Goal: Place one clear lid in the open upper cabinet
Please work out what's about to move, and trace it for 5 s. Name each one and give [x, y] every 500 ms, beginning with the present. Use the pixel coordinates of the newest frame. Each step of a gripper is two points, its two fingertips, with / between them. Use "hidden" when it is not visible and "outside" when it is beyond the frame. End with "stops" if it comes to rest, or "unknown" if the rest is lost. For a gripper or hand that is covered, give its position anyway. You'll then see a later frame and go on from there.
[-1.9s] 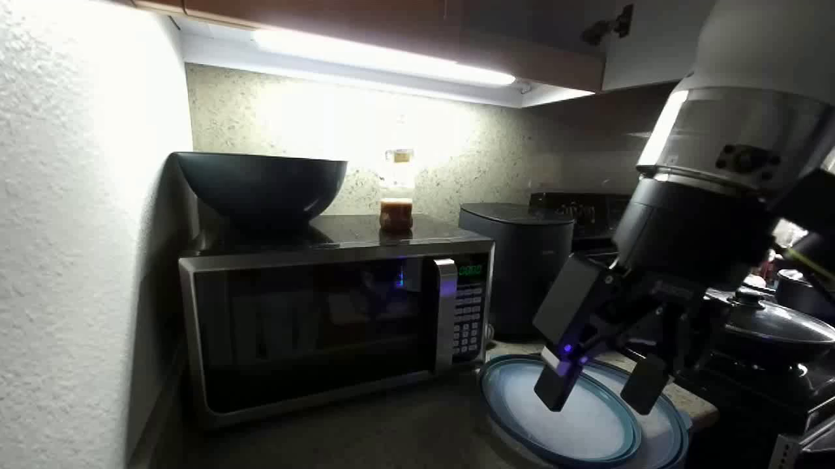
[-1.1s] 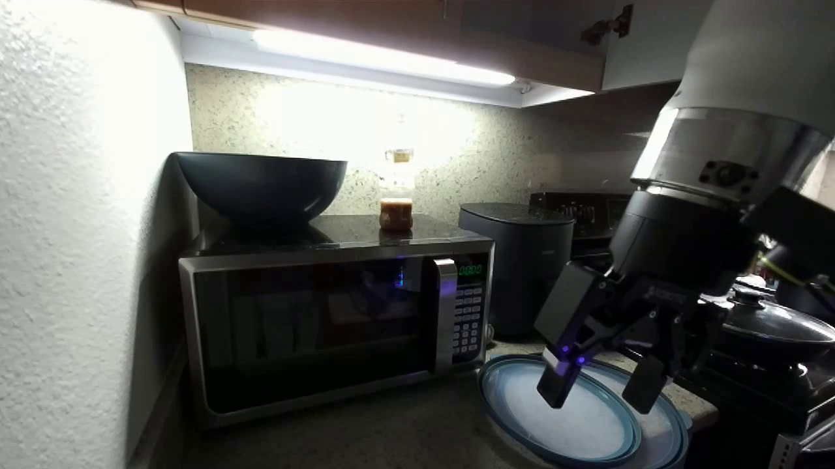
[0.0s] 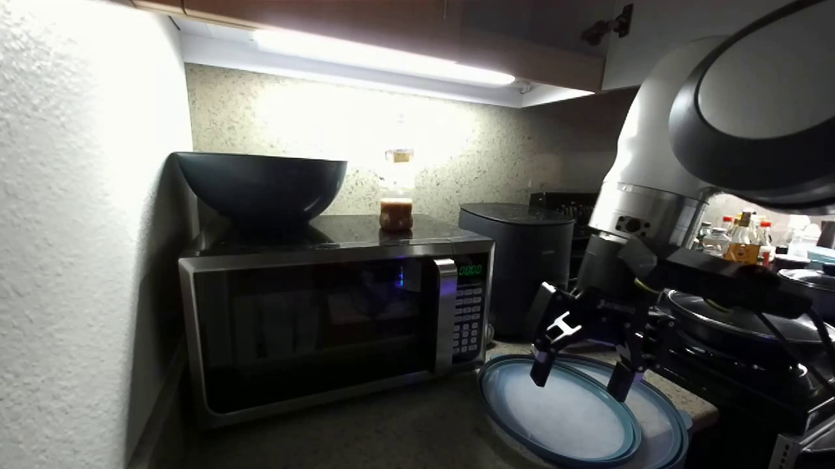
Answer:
black two-finger gripper: [539, 383]/[616, 399] [523, 380]/[592, 389] [509, 388]/[575, 396] [504, 388]/[568, 392] [489, 387]/[549, 387] [479, 383]/[538, 383] [481, 401]/[539, 396] [483, 420]/[540, 411] [487, 422]/[533, 415] [493, 417]/[522, 414] [499, 403]/[513, 402]

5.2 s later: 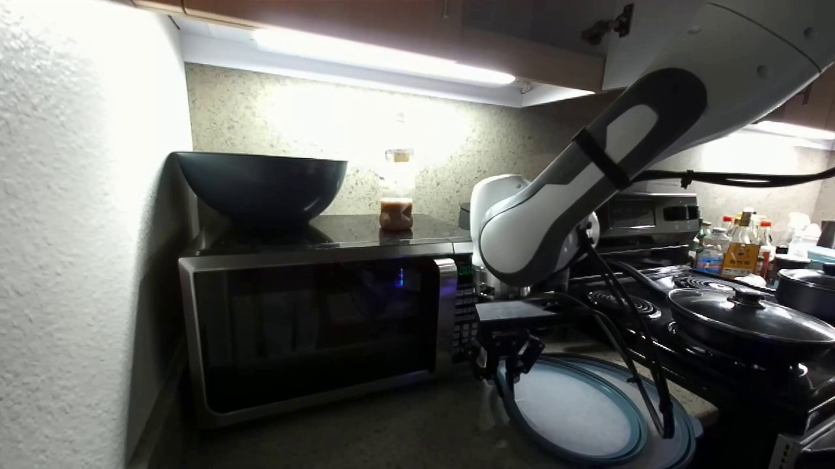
smaller clear lid with teal rim: [571, 409] [570, 404] [571, 381] [575, 369] [577, 309] [577, 198] [582, 152] [582, 111] [576, 50] [572, 36] [590, 0]
black two-finger gripper: [501, 397]/[511, 396] [505, 377]/[514, 375] [529, 334]/[538, 333] [553, 305]/[563, 304] [564, 246]/[574, 245] [570, 146]/[580, 144] [576, 102]/[587, 102] outside outside outside outside

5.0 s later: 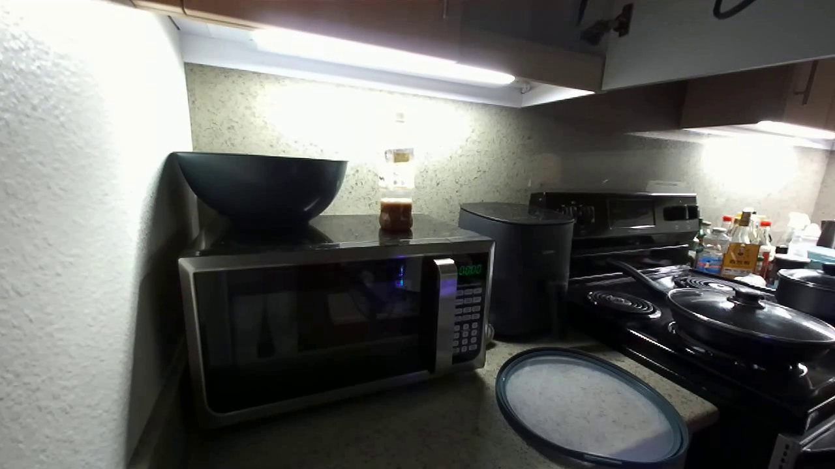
smaller clear lid with teal rim: [590, 0] hidden hidden hidden [524, 0] [529, 0] [534, 0] stops

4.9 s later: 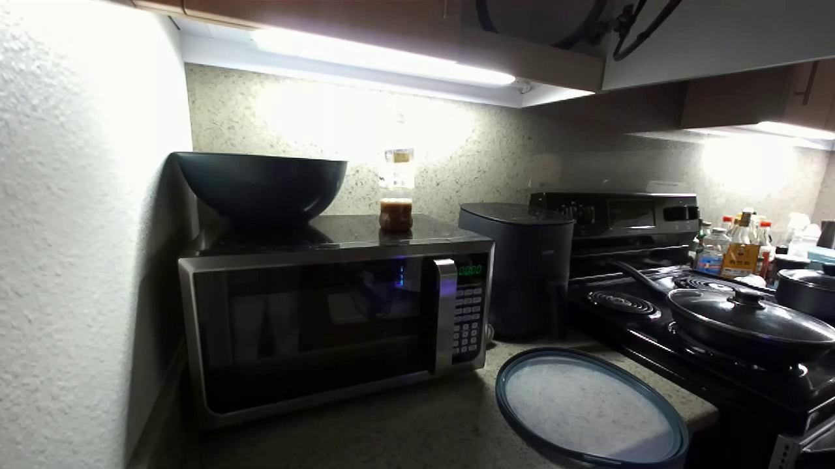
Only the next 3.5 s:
smaller clear lid with teal rim: [541, 0] [530, 0] [527, 1] [527, 13] [531, 27] [533, 34] [535, 40] [536, 44]
black two-finger gripper: outside outside outside [525, 10]/[534, 10] [528, 36]/[573, 47] outside outside outside

